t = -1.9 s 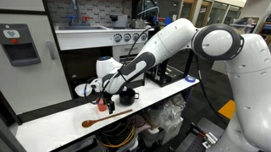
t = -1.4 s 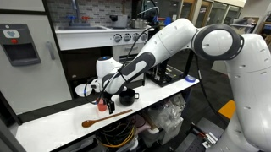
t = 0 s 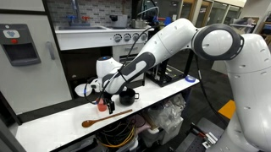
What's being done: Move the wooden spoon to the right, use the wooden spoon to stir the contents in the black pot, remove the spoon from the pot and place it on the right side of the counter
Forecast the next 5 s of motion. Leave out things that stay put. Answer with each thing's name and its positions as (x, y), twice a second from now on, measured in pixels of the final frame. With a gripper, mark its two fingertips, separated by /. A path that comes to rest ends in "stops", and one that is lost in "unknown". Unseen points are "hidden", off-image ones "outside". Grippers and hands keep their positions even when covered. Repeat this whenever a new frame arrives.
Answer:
gripper: (105, 104)/(111, 113) (105, 104)/(111, 113) (105, 104)/(111, 113) (105, 104)/(111, 113) (105, 104)/(111, 113) (105, 104)/(111, 112) (104, 106)/(110, 114) (101, 113)/(106, 121) (98, 113)/(104, 121) (99, 114)/(104, 122) (101, 115)/(106, 123)

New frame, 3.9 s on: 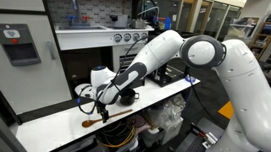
wooden spoon: (106, 118) (106, 118) (106, 118) (106, 118) (106, 118) (106, 118) (106, 118) (105, 119) (104, 120) (104, 117) (107, 109)
gripper: (99, 113)/(104, 122) (99, 114)/(104, 122) (100, 114)/(105, 123) (102, 115)/(108, 124) (105, 113)/(110, 122) (106, 113)/(111, 122) (106, 113)/(112, 121) (107, 115)/(110, 119) (108, 117)/(109, 118) (106, 116)/(107, 117) (109, 104)/(110, 105)

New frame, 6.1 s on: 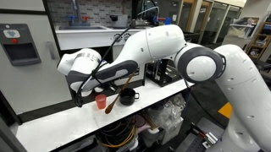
wooden spoon: (120, 92) (120, 92) (121, 91) (121, 90) (121, 81) (120, 75) (122, 72) (127, 67) (129, 69) (130, 73) (130, 78)
gripper: (121, 90)/(122, 91) (122, 89)/(123, 89) (122, 89)/(123, 90) (122, 89)/(123, 90) (122, 79)/(123, 80) (120, 69)/(122, 69) (122, 71)/(123, 71) (126, 66)/(128, 66) (131, 65)/(133, 66) (133, 68)/(135, 68) (134, 72)/(135, 72)

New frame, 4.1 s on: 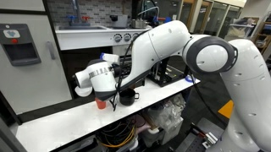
wooden spoon: (130, 69) (130, 75) (130, 79) (131, 81) hidden hidden hidden hidden hidden hidden hidden
gripper: (132, 66)/(133, 66) (134, 69)/(135, 69) (133, 73)/(135, 73) (132, 77)/(134, 77) (132, 78)/(133, 79) (134, 80)/(135, 81) (133, 82)/(134, 83) (127, 84)/(128, 85) (126, 84)/(127, 85) (129, 82)/(131, 83) (130, 82)/(131, 82)

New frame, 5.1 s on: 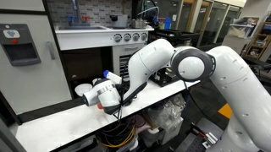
gripper: (129, 82)/(131, 83) (126, 83)/(127, 84) (125, 84)/(127, 84) (125, 83)/(126, 84) (125, 82)/(126, 83) (124, 82)/(126, 83) (124, 83)/(125, 83) (124, 83)/(125, 83) (124, 82)/(126, 83) stops

